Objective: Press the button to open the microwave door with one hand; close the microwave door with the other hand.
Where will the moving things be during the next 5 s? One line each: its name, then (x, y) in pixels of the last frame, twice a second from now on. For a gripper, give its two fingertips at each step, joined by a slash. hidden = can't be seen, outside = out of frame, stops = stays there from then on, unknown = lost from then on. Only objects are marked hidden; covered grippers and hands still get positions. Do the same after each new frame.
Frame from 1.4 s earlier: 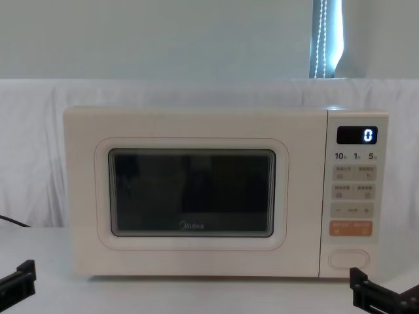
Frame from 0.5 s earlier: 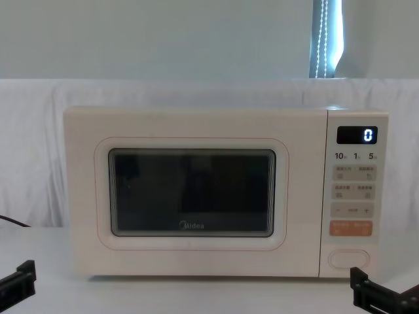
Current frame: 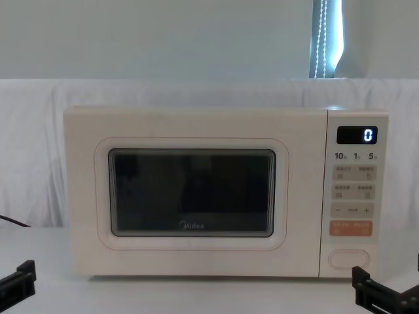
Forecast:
right gripper: (356, 277)/(418, 264) (371, 275)/(411, 267) (385, 273)/(402, 270) (383, 272)/(391, 271) (371, 271)/(378, 270) (360, 267)/(367, 267) (355, 263)/(362, 262) (353, 264)/(359, 263) (350, 264)/(357, 264) (348, 263)/(355, 263) (350, 258)/(357, 258)

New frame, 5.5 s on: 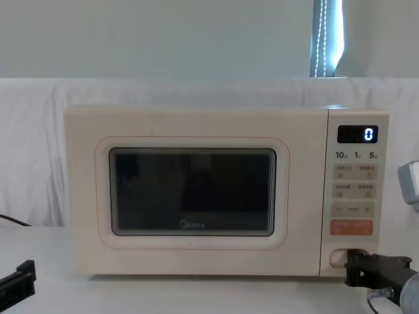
cream microwave door with window: (195, 192) (195, 192) (176, 205) (142, 214) (101, 215) stops
left gripper: (31, 270)/(0, 278) (31, 270)/(0, 278) (31, 270)/(0, 278) (31, 270)/(0, 278) (31, 270)/(0, 278) (31, 270)/(0, 278) (31, 270)/(0, 278) (31, 270)/(0, 278) (30, 270)/(0, 278) (18, 270)/(0, 275) outside
right gripper: (350, 258)/(356, 257) (346, 257)/(353, 256) (347, 257)/(353, 256) (351, 258)/(357, 257) (359, 261)/(365, 260) (364, 268)/(370, 268) (372, 271)/(379, 271) (378, 275)/(385, 274) (380, 277)/(387, 277) stops

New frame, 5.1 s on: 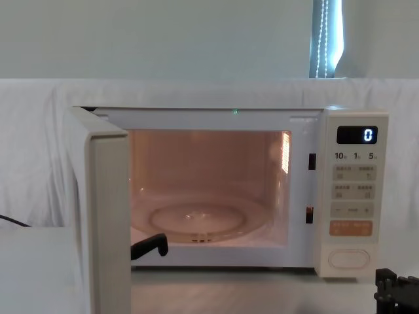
cream microwave door with window: (100, 215) (100, 215) (100, 215) (100, 215) (113, 215) (145, 213) (177, 211) (193, 208) (198, 204) (199, 199) (198, 196)
left gripper: outside outside (17, 206)/(9, 207) (43, 158)/(35, 159) (75, 152)/(68, 152) (112, 149)/(105, 150) (148, 147)/(142, 147) (173, 144)/(166, 144) (189, 141)/(183, 141) (201, 137)/(194, 137) (205, 134)/(198, 134)

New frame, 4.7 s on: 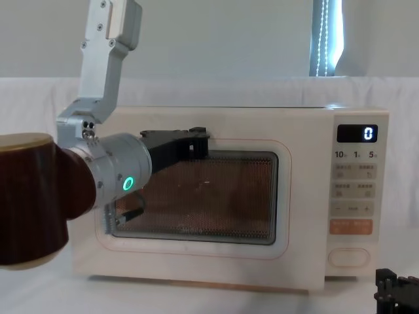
left gripper: (204, 135)/(198, 135) (205, 133)/(199, 133) (206, 132)/(200, 132) (211, 133)/(205, 133) (215, 131)/(208, 131) (217, 131)/(210, 131) (184, 150)/(177, 150) (132, 187)/(125, 188) (91, 217)/(84, 218) (66, 236)/(59, 238) (62, 241)/(54, 243)

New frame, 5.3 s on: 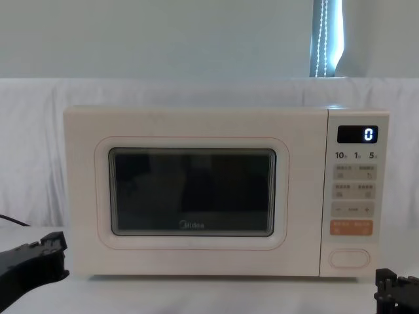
left gripper: (62, 241)/(54, 243) (67, 239)/(50, 242) (84, 236)/(38, 243) (94, 235)/(27, 245) stops
right gripper: (380, 278)/(387, 277) (380, 278)/(387, 277) (380, 278)/(387, 277) (373, 278)/(390, 276) (359, 279)/(401, 274) (351, 280)/(408, 273) stops

